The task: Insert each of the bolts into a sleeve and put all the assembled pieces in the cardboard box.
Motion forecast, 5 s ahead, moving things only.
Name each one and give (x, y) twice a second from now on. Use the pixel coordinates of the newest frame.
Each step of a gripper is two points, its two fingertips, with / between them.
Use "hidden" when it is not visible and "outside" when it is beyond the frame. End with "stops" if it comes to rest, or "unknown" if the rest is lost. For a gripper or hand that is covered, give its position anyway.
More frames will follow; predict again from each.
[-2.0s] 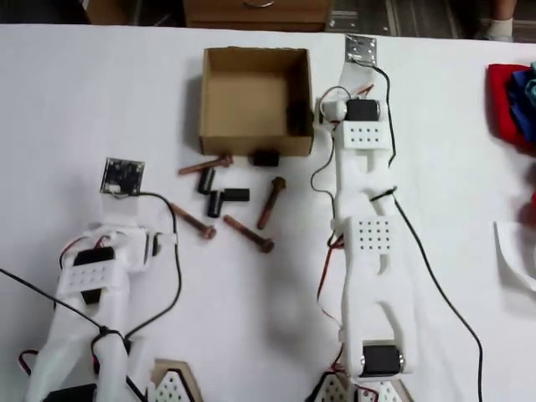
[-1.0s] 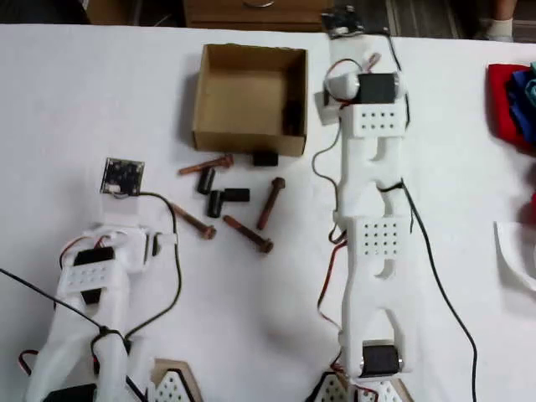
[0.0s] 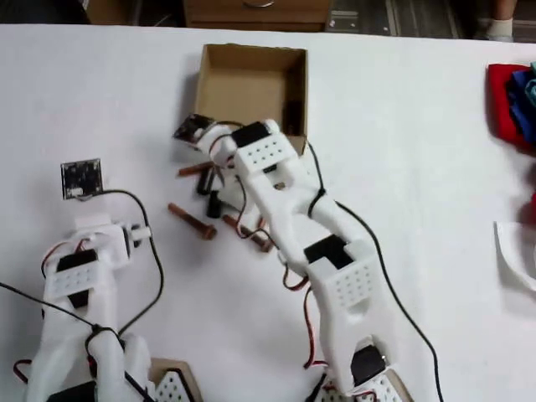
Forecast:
rusty bolt: (271, 203) (271, 203) (271, 203) (271, 203) (271, 203) (271, 203) (274, 204) (284, 210) stops
left gripper: (116, 245)/(139, 242) (116, 245)/(139, 242) (116, 245)/(139, 242) (116, 245)/(139, 242) (116, 245)/(140, 242) (116, 245)/(140, 242) (116, 245)/(140, 242) (123, 242)/(146, 242) (163, 228)/(181, 245) (214, 222)/(225, 252) (238, 217)/(242, 251)
right gripper: (230, 203)/(250, 186) (228, 207)/(247, 187) (229, 205)/(245, 187) (230, 204)/(244, 187) (231, 204)/(243, 187) (233, 203)/(242, 188) (238, 200)/(248, 186) (264, 194)/(275, 182) (331, 195)/(345, 189) (363, 242)/(377, 237) (360, 245)/(374, 241)

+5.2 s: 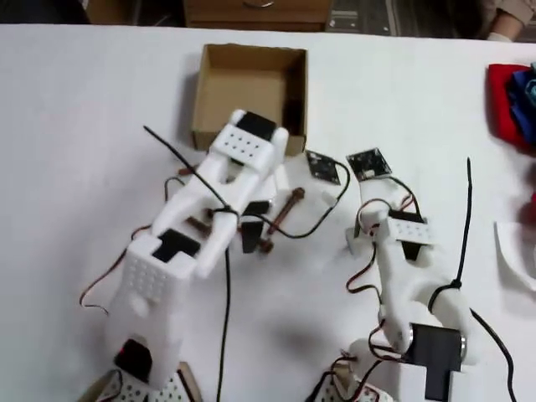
rusty bolt: (249, 234) (249, 234) (249, 234) (255, 224) (253, 223) (245, 215) (242, 214) (240, 210) (243, 193) (239, 168) (252, 143)
rusty bolt: (286, 210) (286, 210) (286, 210) hidden (283, 195) (281, 188) stops
left gripper: (248, 214)/(250, 250) (254, 209)/(258, 236) (255, 218)/(261, 249) (256, 218)/(259, 230) (250, 216)/(256, 228) (236, 209)/(244, 223) (237, 205)/(247, 215) (239, 198)/(251, 204) (244, 176)/(256, 182) (236, 155)/(251, 160) (244, 140)/(261, 146)
right gripper: (358, 246)/(373, 242) (358, 246)/(373, 242) (358, 246)/(373, 242) (359, 245)/(373, 242) (360, 242)/(374, 240) (360, 242)/(374, 240) (360, 242)/(374, 240) (360, 242)/(374, 240) (360, 242)/(374, 240) (335, 222)/(350, 219) (309, 199)/(326, 194)

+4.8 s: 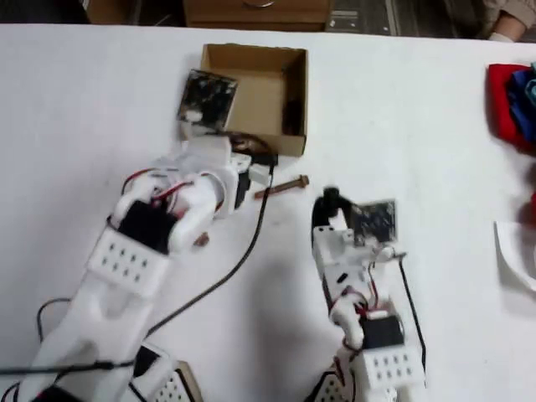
black sleeve: (331, 199) (296, 196) (296, 196) (296, 196) (297, 196) (297, 196) (297, 186) (297, 160) (297, 135) hidden hidden
rusty bolt: (237, 152) (274, 131) (289, 140) (291, 157) (297, 179) (298, 185) (298, 175) (298, 151) (297, 127) (293, 113) (281, 108)
left gripper: (230, 147)/(246, 152) (265, 130)/(284, 137) (281, 137)/(298, 147) (283, 155)/(299, 165) (291, 178)/(308, 189) (241, 167)/(281, 183) (178, 164)/(223, 171) (162, 192)/(199, 196) (146, 221)/(175, 221) (134, 241)/(158, 240) (135, 241)/(159, 240)
right gripper: (322, 200)/(339, 197) (289, 198)/(306, 191) (289, 198)/(306, 191) (288, 198)/(305, 191) (289, 198)/(306, 191) (289, 197)/(306, 192) (289, 187)/(307, 182) (289, 162)/(307, 158) (289, 137)/(307, 133) (285, 116)/(302, 113) (273, 108)/(290, 106)

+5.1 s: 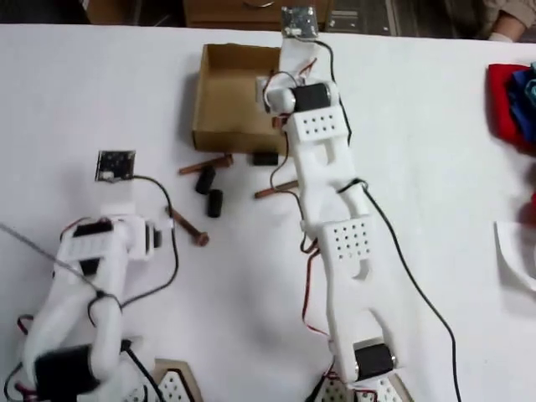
rusty bolt: (278, 106) (276, 108) (276, 110) (278, 112) (278, 116) stops
left gripper: (136, 240)/(159, 240) (136, 240)/(160, 240) (137, 240)/(160, 240) (137, 240)/(160, 240) (137, 240)/(160, 240) (137, 240)/(160, 240) (136, 240)/(160, 240) (136, 240)/(159, 240) (131, 238)/(155, 237) (126, 237)/(149, 233) (126, 237)/(149, 233)
right gripper: (271, 107)/(287, 106) (269, 110)/(286, 108) (269, 112)/(286, 111) (270, 115)/(287, 113) (269, 119)/(289, 117) (269, 117)/(290, 115) (276, 123)/(298, 120) (286, 131)/(308, 127) (257, 161)/(279, 154) (211, 196)/(232, 186) (196, 197)/(219, 187)

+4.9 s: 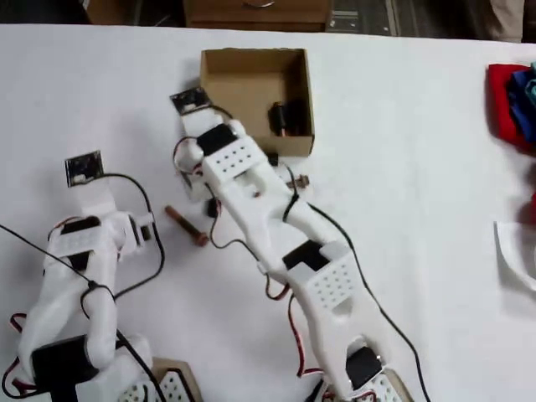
black sleeve: (214, 203) (214, 203) (214, 203) (221, 204) (227, 207) (269, 190) (318, 167) (348, 171) (373, 183) (388, 189) (388, 189)
left gripper: (126, 237)/(149, 233) (126, 237)/(149, 233) (126, 237)/(149, 233) (126, 237)/(149, 233) (126, 237)/(149, 233) (136, 236)/(158, 239) (149, 234)/(169, 247) (163, 229)/(176, 247) (177, 222)/(182, 244) (185, 222)/(185, 243) (186, 226)/(185, 241)
right gripper: (196, 195)/(219, 185) (198, 205)/(222, 195) (202, 209)/(225, 199) (213, 206)/(229, 200) (218, 207)/(234, 201) (260, 188)/(275, 183) (310, 164)/(326, 160) (340, 167)/(356, 165) (365, 178)/(381, 176) (379, 184)/(396, 183) (379, 184)/(396, 183)

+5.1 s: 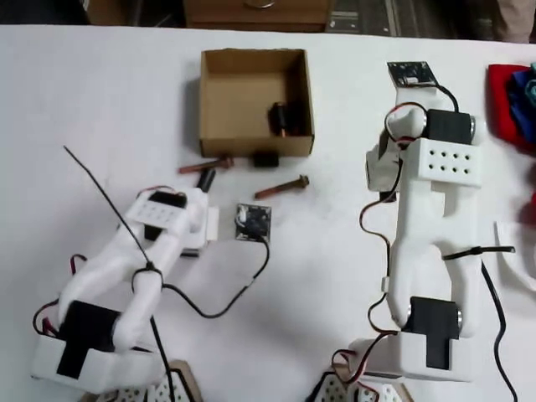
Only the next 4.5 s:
rusty bolt: hidden hidden hidden hidden (191, 238) (191, 238) (191, 238) (191, 238) (189, 233) (186, 228)
left gripper: (186, 227)/(185, 240) (188, 227)/(188, 240) (195, 208)/(205, 222) (196, 206)/(216, 216) (197, 211)/(224, 214) (189, 215)/(214, 235) (189, 226)/(212, 251) (190, 215)/(213, 234) (190, 215)/(210, 231) (189, 215)/(207, 229)

